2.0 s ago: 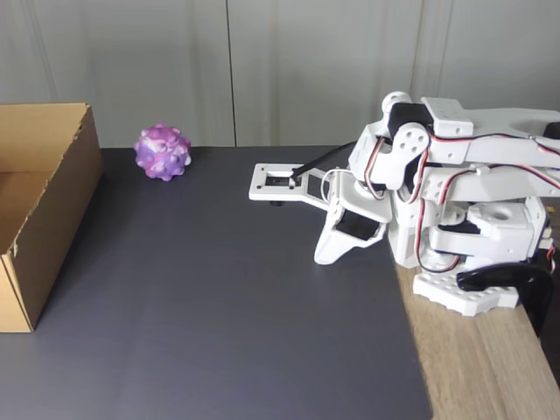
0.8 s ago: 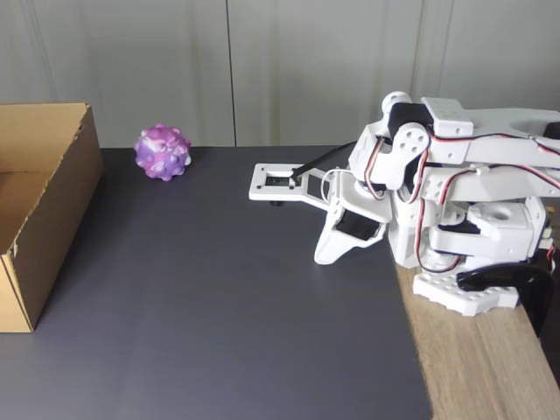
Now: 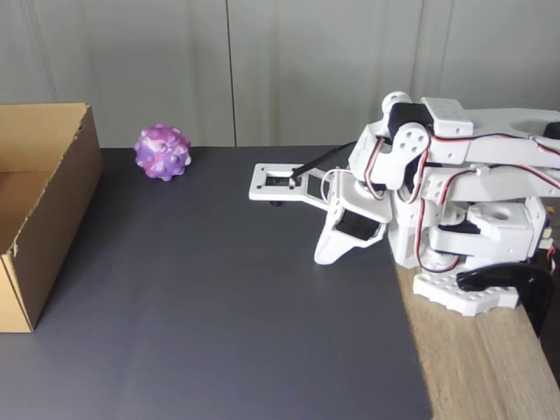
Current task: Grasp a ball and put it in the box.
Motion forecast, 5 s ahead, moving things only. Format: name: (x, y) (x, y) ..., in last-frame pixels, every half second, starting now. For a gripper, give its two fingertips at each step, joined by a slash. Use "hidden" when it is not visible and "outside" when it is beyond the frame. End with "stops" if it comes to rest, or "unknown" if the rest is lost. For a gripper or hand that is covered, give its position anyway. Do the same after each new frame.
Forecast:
gripper: (195, 162)/(195, 162) (195, 162)/(195, 162) (195, 162)/(195, 162) (195, 162)/(195, 162) (199, 146)/(199, 146) (195, 109)/(195, 109) (180, 14)/(180, 14) outside outside outside outside

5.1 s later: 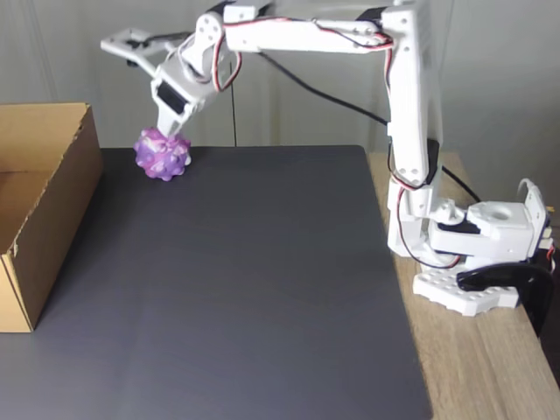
purple spiky ball: (163, 152) (161, 152) (162, 152) (161, 151) (160, 151) (160, 151) (160, 151) (159, 150) (155, 140) (146, 115) (137, 90)
gripper: outside (65, 16)/(68, 20) (72, 17)/(89, 48) (77, 19)/(98, 58) (80, 32)/(100, 69) (80, 41)/(96, 71) (82, 46)/(83, 49) (76, 50)/(78, 53) (61, 37)/(63, 40) outside/(51, 0) outside

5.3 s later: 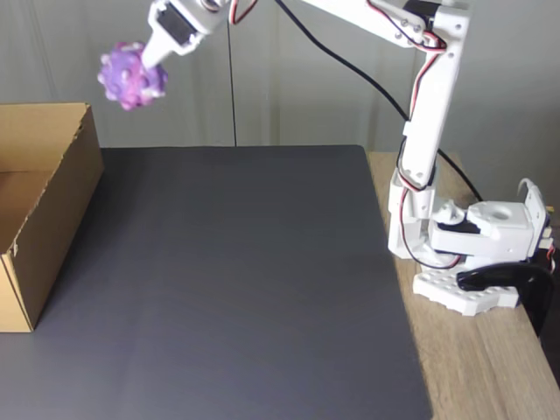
purple spiky ball: (132, 75) (110, 112) (88, 148) (310, 173) hidden hidden hidden hidden hidden hidden hidden

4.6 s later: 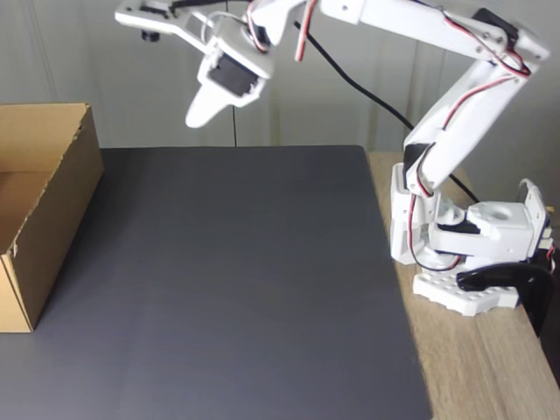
gripper: outside outside outside (196, 12)/(196, 12) (187, 78)/(187, 79) (187, 112)/(187, 112) (192, 159)/(192, 159) (194, 167)/(194, 167) stops

